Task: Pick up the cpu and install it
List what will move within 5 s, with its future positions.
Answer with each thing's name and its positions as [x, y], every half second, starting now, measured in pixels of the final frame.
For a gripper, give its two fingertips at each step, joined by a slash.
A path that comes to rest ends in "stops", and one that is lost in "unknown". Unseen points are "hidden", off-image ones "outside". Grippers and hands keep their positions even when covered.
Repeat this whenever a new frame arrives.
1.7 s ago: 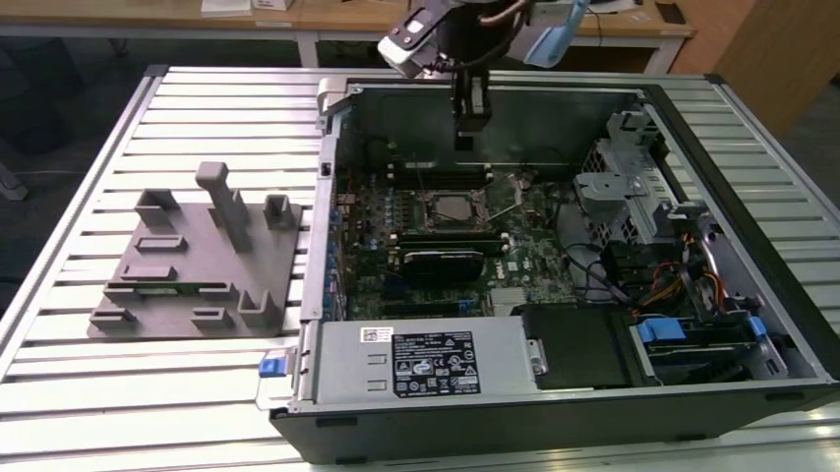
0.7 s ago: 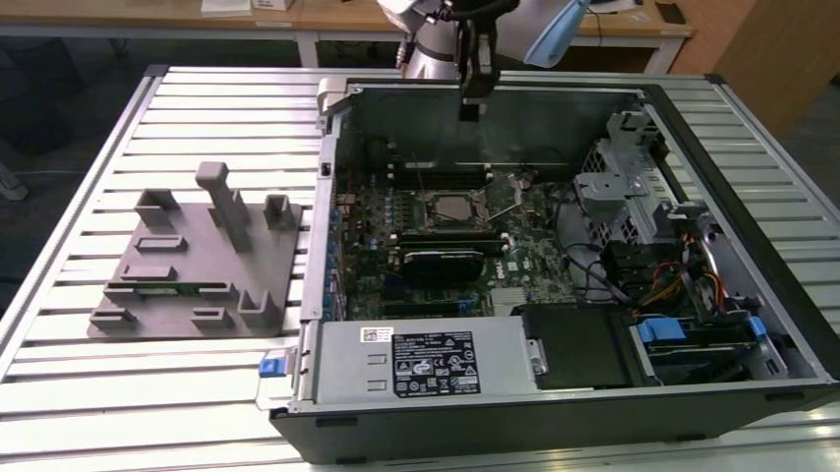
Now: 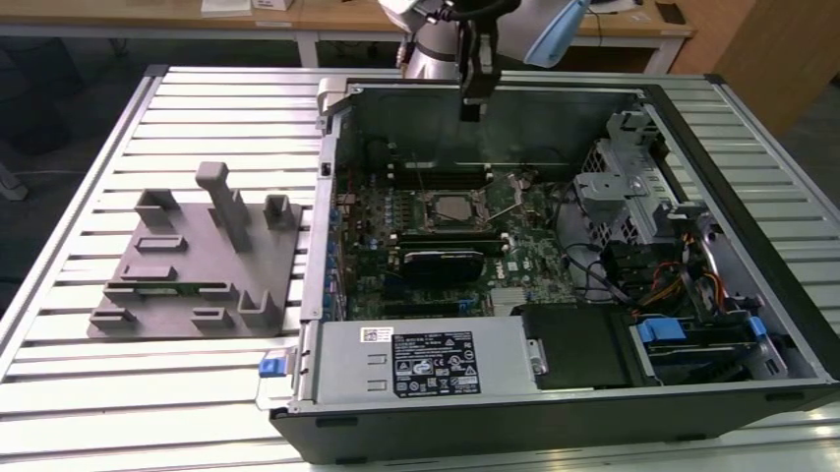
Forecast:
gripper: [467, 128]/[467, 128] [466, 134]/[466, 134] [465, 140]/[465, 140] [464, 143]/[464, 142] [463, 148]/[463, 148] [462, 154]/[462, 153] [468, 147]/[468, 147] [468, 148]/[468, 147] [467, 152]/[467, 151] stops

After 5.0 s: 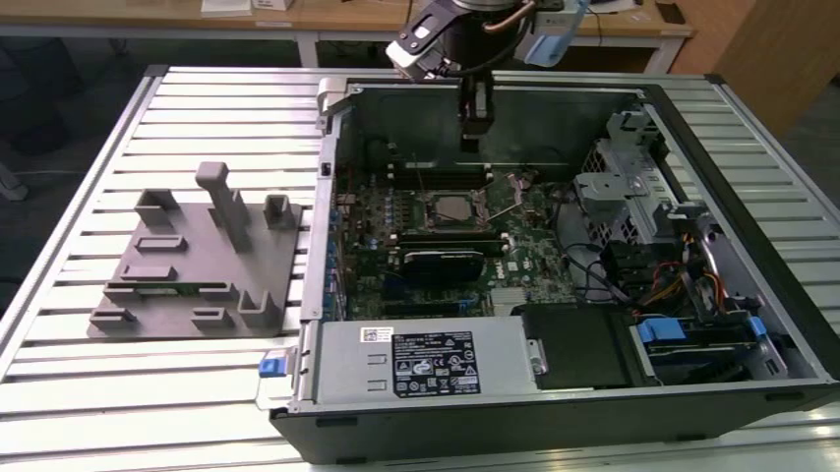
gripper: [466, 158]/[466, 158] [466, 162]/[466, 161] [466, 163]/[466, 163] [466, 166]/[466, 166] [466, 168]/[465, 168] [465, 168]/[465, 168] [466, 168]/[466, 168] [470, 168]/[470, 168] [474, 168]/[474, 168] [478, 168]/[478, 167] [482, 167]/[482, 167]

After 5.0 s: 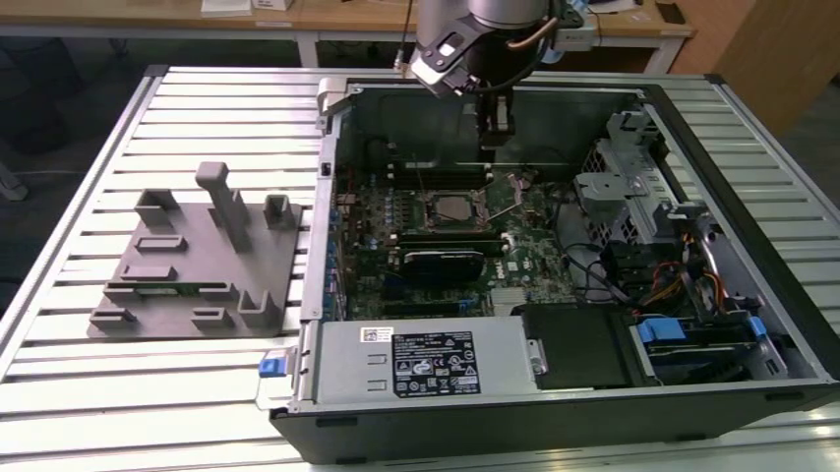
gripper: [482, 167]/[482, 167] [485, 167]/[485, 167] [486, 166]/[486, 166] [490, 167]/[490, 167] [494, 168]/[494, 168] [500, 169]/[500, 169] [505, 170]/[505, 170] [510, 172]/[509, 172] [513, 173]/[513, 173] [517, 175]/[517, 174] [522, 176]/[521, 176]

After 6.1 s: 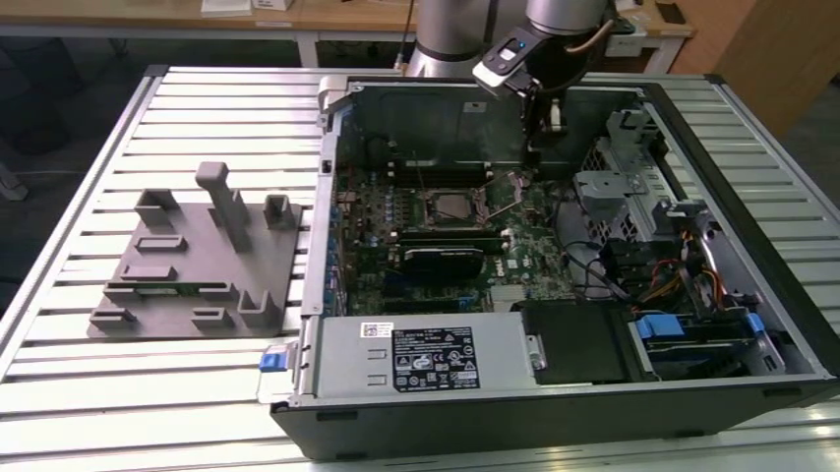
gripper: [526, 169]/[525, 169] [531, 170]/[531, 170] [533, 178]/[533, 178] [532, 187]/[532, 187] [531, 191]/[531, 191] [529, 194]/[529, 193] [528, 192]/[527, 192] [526, 193]/[526, 193] [525, 194]/[525, 194] [521, 194]/[521, 193] [510, 193]/[510, 192]

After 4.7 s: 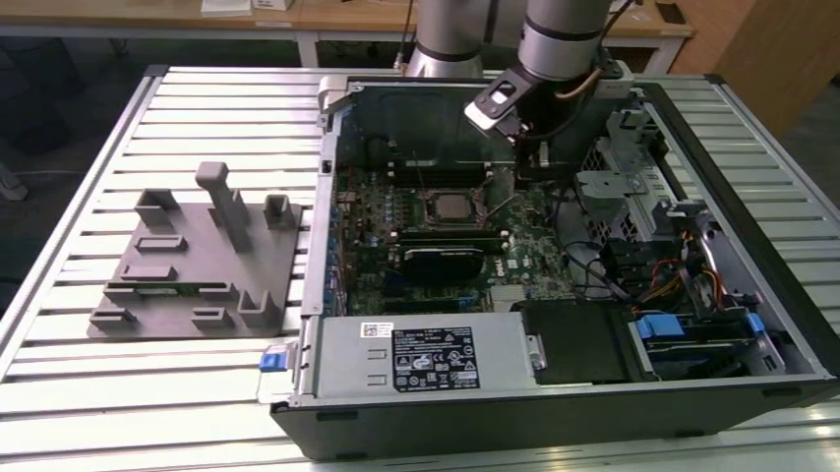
metal CPU socket lever: [505, 199] [496, 195] [483, 192] [476, 191] stops
gripper: [517, 193]/[517, 193] [504, 192]/[503, 192] [489, 191]/[488, 191] [486, 191]/[486, 191] [484, 192]/[484, 192] [483, 193]/[483, 192] [478, 193]/[478, 193] [468, 195]/[468, 194] [460, 198]/[460, 198] [454, 202]/[454, 201] [454, 202]/[454, 202]

